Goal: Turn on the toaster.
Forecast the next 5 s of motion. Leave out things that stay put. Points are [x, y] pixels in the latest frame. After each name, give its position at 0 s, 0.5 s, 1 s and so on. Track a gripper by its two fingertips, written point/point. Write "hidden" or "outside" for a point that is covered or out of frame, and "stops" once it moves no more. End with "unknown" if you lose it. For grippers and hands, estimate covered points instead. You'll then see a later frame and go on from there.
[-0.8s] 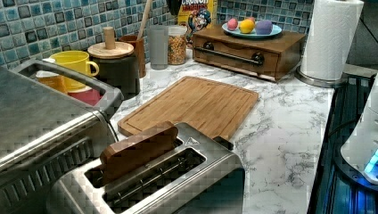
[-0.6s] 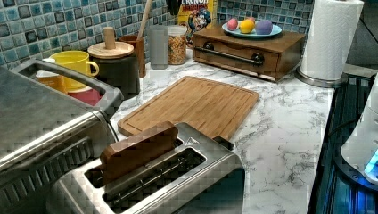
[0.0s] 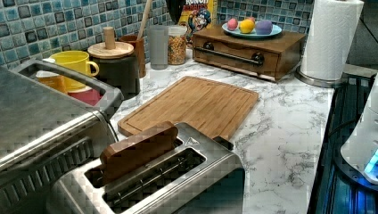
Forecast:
brown toy bread slice: [140, 155] [140, 155] [140, 155] [140, 155] [140, 155] [140, 155] [140, 155] [140, 158] [140, 163] [140, 168] [140, 171]
black robot gripper: [175, 23]/[178, 24] [182, 41]/[186, 42] [189, 52]/[193, 53] [197, 66]/[203, 67] [214, 95]/[220, 96] [223, 119]/[229, 120] [228, 133]/[234, 134] [231, 148]/[238, 149] [226, 154]/[232, 155] [221, 160]/[227, 162] [220, 164]/[226, 166]

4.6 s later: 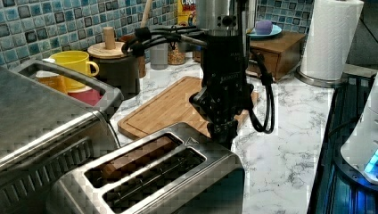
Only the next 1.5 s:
black robot gripper: [220, 162]/[226, 164] [220, 165]/[226, 167] [220, 168]/[226, 170] [220, 171]/[226, 173]

